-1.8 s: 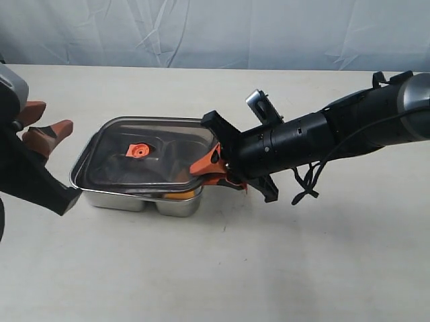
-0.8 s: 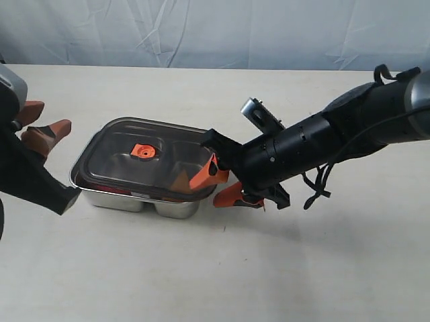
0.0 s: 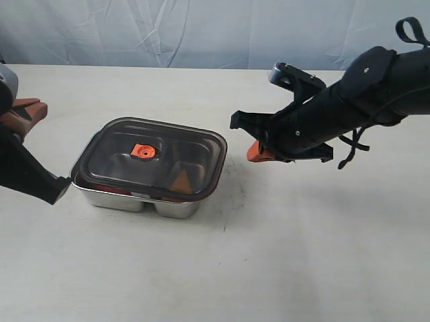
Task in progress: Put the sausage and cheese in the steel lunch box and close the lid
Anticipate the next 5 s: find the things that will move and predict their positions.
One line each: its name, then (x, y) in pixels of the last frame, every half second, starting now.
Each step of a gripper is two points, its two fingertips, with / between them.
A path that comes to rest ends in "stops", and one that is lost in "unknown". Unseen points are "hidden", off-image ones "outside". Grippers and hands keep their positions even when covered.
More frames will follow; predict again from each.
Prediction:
dark transparent lid with orange valve: (153, 158) (153, 158) (153, 158) (145, 159) (143, 160) stops
robot's left gripper: (39, 106)/(39, 106) (38, 105)/(38, 106) (39, 106)/(39, 106) (39, 106)/(39, 106) (39, 106)/(39, 106) (43, 112)/(44, 112) (86, 124)/(87, 124) (106, 154)/(106, 154) (103, 156)/(103, 156) (103, 162)/(104, 162) (117, 152)/(117, 152)
robot's right gripper: (250, 156)/(251, 156) (240, 159)/(240, 159) (232, 155)/(232, 155) (217, 152)/(218, 152) (216, 156)/(217, 156) (245, 174)/(245, 174) (198, 135)/(199, 135) (182, 171)/(183, 171) (182, 173)/(182, 173) (183, 176)/(183, 175) (182, 159)/(183, 159)

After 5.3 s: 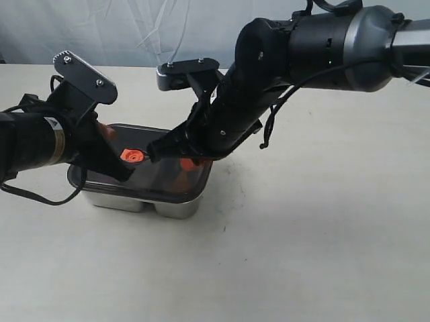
robot's left gripper: (112, 135)/(113, 136) (123, 167)/(124, 167) (128, 170)/(128, 170) (98, 105)/(99, 105) (101, 129)/(101, 130) (33, 104)/(34, 104) outside outside outside outside outside
robot's right gripper: (184, 166)/(185, 166) (177, 205)/(178, 205) (180, 201)/(180, 201) (244, 144)/(244, 144) (289, 193)/(289, 193) (249, 160)/(249, 160) (247, 158)/(247, 158) (246, 157)/(247, 157) (247, 155)/(247, 155) (400, 49)/(400, 49) outside

